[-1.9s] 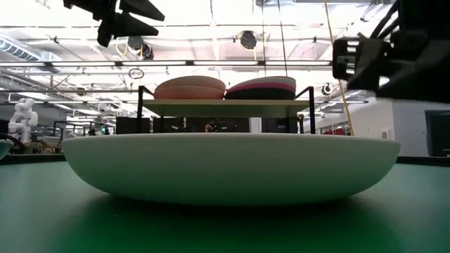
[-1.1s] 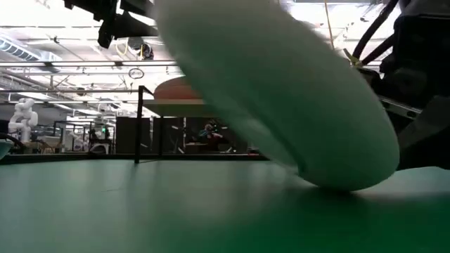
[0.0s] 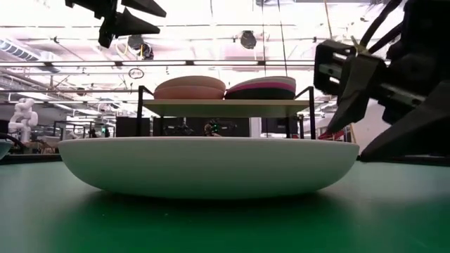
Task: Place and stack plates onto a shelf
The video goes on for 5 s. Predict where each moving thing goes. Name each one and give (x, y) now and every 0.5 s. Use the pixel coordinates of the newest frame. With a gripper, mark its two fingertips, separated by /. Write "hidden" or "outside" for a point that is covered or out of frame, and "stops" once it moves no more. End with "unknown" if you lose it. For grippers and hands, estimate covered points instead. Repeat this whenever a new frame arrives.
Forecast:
white plate: (209, 168) (201, 168) (200, 168) (200, 168) (204, 153) (216, 102) (224, 50) (210, 44) (191, 73) (188, 87) (188, 89)
robot's left gripper: (161, 30)/(167, 15) (162, 30)/(167, 15) (162, 30)/(167, 14) (162, 28)/(167, 12) (163, 27)/(168, 11) (164, 24)/(168, 7) outside outside outside outside (157, 16)/(162, 2)
robot's right gripper: (358, 152)/(325, 134) (336, 142)/(316, 130) (350, 140)/(317, 122) (354, 158)/(316, 137) (334, 192)/(301, 169) (318, 166)/(316, 164) (255, 32)/(255, 32) (209, 32)/(209, 32) (189, 80)/(189, 80) (195, 67)/(196, 64) (245, 2)/(242, 5)

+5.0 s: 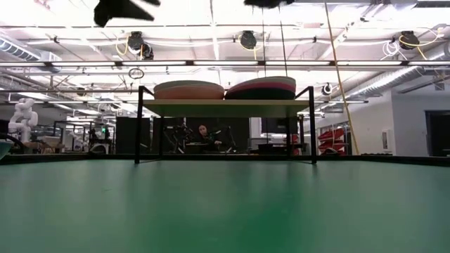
teal plate: (3, 150) (3, 150) (3, 150) (3, 150) (4, 150) (34, 148) (92, 120) (150, 91) (187, 72) (188, 84) (188, 85)
robot's left gripper: (157, 16)/(162, 2) (137, 74)/(140, 58) outside outside outside outside (130, 63)/(130, 63) (168, 65)/(168, 64) (159, 67)/(161, 66) (161, 77)/(169, 73) (153, 4)/(155, 1)
robot's right gripper: (245, 2)/(242, 5) outside outside outside outside outside/(333, 0) outside outside outside outside outside

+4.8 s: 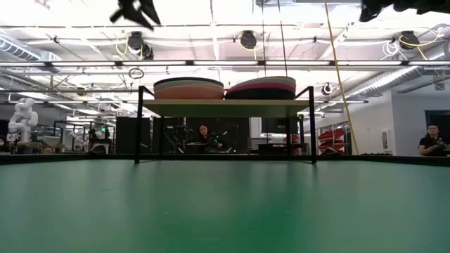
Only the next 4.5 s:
robot's left gripper: (156, 37)/(163, 32) outside (127, 19)/(127, 19) (123, 43)/(123, 43) (125, 59)/(125, 59) stops
robot's right gripper: outside outside (362, 30)/(362, 30) (354, 53)/(354, 53) stops

